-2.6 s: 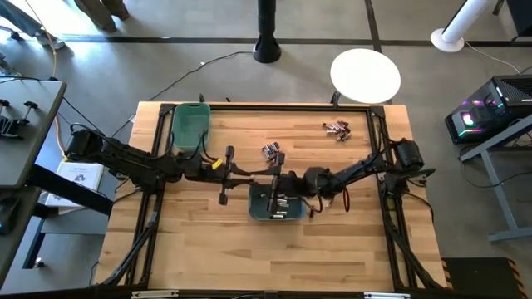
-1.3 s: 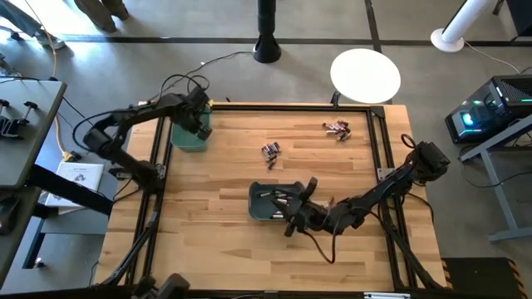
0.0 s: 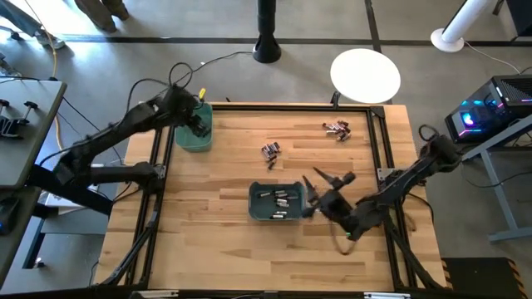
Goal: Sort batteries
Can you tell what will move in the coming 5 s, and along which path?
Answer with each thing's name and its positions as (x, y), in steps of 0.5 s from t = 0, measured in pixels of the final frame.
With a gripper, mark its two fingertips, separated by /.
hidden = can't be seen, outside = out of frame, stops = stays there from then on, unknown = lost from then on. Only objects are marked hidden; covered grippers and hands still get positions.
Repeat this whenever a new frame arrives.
black and copper battery: hidden hidden hidden hidden hidden hidden (272, 183) (254, 186) (262, 185) stops
robot's left gripper: (193, 113)/(200, 119) (209, 127)/(214, 135) (212, 129)/(217, 137) (213, 129)/(218, 137) (214, 130)/(219, 138) (229, 135)/(233, 144) (261, 174)/(260, 186) (256, 193)/(254, 208) (262, 174)/(260, 193) (269, 177)/(267, 194) (269, 182)/(268, 187)
robot's right gripper: (304, 176)/(314, 168) (313, 217)/(314, 208) (327, 199)/(334, 198) (327, 203)/(335, 202) (329, 199)/(330, 199) (305, 170)/(305, 170) (267, 197)/(267, 195) (264, 193)/(264, 192) (263, 187)/(264, 186) stops

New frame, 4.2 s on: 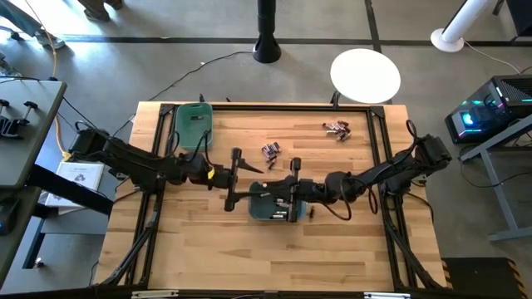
black and copper battery: (264, 184) (264, 181) (264, 183) hidden hidden hidden hidden hidden (192, 122) hidden hidden
robot's left gripper: (264, 174)/(261, 193) (269, 178)/(268, 192) (269, 184)/(268, 186) (254, 159)/(254, 161) (190, 121)/(191, 123) (178, 121)/(179, 123) (186, 124)/(188, 127) (189, 121)/(192, 127) (193, 108)/(198, 114) (222, 111)/(226, 119) (232, 134)/(235, 142)
robot's right gripper: (264, 187)/(264, 186) (263, 184)/(264, 183) (263, 184)/(263, 182) (272, 174)/(277, 160) (279, 206)/(281, 192) (284, 212)/(286, 197) (284, 211)/(286, 197) (284, 212)/(286, 197) (286, 192)/(291, 179) (314, 192)/(320, 182) (305, 214)/(313, 206)

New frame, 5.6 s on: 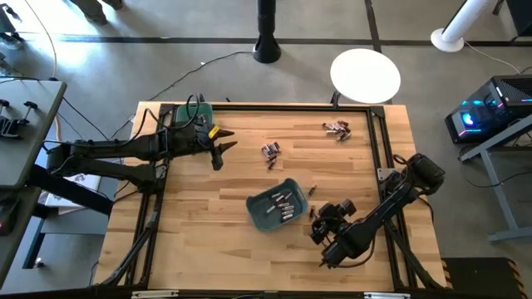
black and copper battery: (312, 213) (312, 213) (314, 207) (310, 203) (267, 199) (256, 178) stops
robot's left gripper: (234, 134)/(236, 141) (235, 138)/(237, 146) (234, 142)/(236, 150) (244, 159)/(243, 168) (245, 180)/(240, 189) (251, 166)/(247, 180) (257, 173)/(255, 183) (257, 171)/(254, 183) (257, 170)/(255, 180) (256, 176)/(255, 178) (259, 179)/(258, 181)
robot's right gripper: (316, 215)/(325, 208) (310, 212)/(319, 206) (323, 206)/(325, 205) (314, 204)/(315, 203) (265, 199)/(265, 198) (254, 180)/(254, 179) (254, 180)/(254, 178) (254, 177)/(255, 175) (255, 176)/(255, 174) (255, 177)/(255, 175) (257, 179)/(258, 171)

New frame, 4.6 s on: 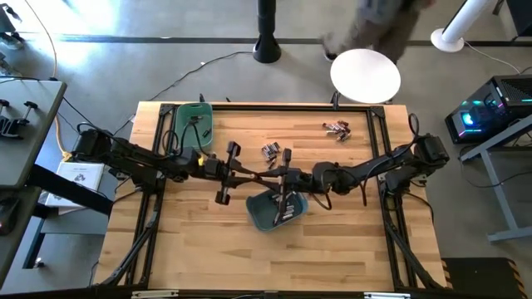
robot's left gripper: (256, 177)/(256, 179) (258, 172)/(258, 175) (220, 124)/(221, 126) (203, 117)/(204, 118) (199, 128)/(200, 129) (198, 131)/(200, 134) (197, 119)/(203, 125) (211, 111)/(217, 117) (219, 128)/(224, 135) (222, 125)/(227, 132) (223, 124)/(228, 131)
robot's right gripper: (254, 178)/(255, 175) (265, 172)/(268, 163) (278, 175)/(282, 166) (278, 175)/(282, 166) (278, 175)/(282, 166) (278, 175)/(282, 166) (278, 175)/(282, 166) (328, 191)/(332, 182) (323, 194)/(324, 186) (315, 189)/(313, 183) (311, 193)/(309, 187)

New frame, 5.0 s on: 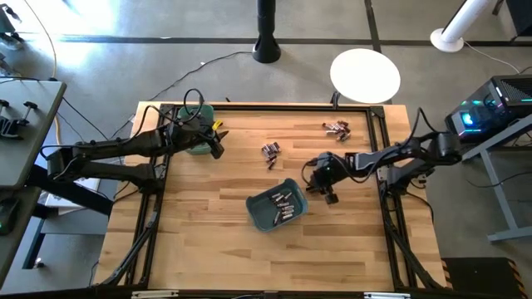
black and copper battery: (313, 190) (309, 187) (308, 142) (280, 157) (250, 172) (238, 175) (239, 172) (239, 173) (240, 175) (242, 173) (244, 169)
robot's left gripper: (223, 124)/(228, 131) (223, 124)/(228, 132) (235, 129)/(238, 137) (241, 146)/(241, 156) (244, 164)/(242, 175) (243, 166)/(240, 180) (238, 165)/(236, 179) (244, 170)/(242, 181) (243, 173)/(242, 178) (244, 176)/(243, 179) (232, 143)/(233, 146)
robot's right gripper: (311, 193)/(309, 187) (312, 188)/(312, 187) (307, 144)/(308, 142) (286, 159)/(286, 157) (243, 179)/(243, 177) (238, 179)/(238, 177) (241, 173)/(242, 172) (241, 174)/(241, 172) (241, 175)/(241, 173) (241, 177)/(242, 173) (261, 159)/(267, 151)

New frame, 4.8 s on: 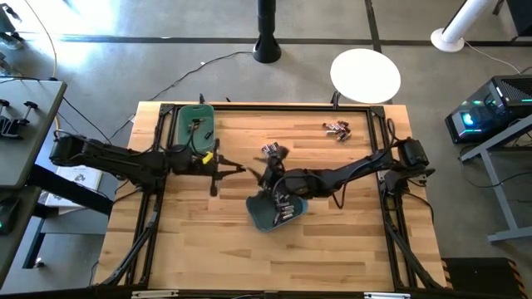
robot's left gripper: (242, 167)/(242, 169) (210, 118)/(212, 119) (203, 124)/(205, 125) (203, 130)/(205, 131) (201, 124)/(206, 128) (204, 111)/(210, 116) (219, 128)/(224, 135) (222, 135)/(226, 141) stops
robot's right gripper: (248, 166)/(253, 157) (262, 165)/(267, 157) (263, 169)/(268, 161) (263, 169)/(268, 160) (263, 168)/(269, 159) (290, 157)/(295, 149) (336, 143)/(344, 141) (342, 137)/(350, 137) (345, 137)/(353, 138) (344, 145)/(350, 145) (342, 139)/(344, 138)

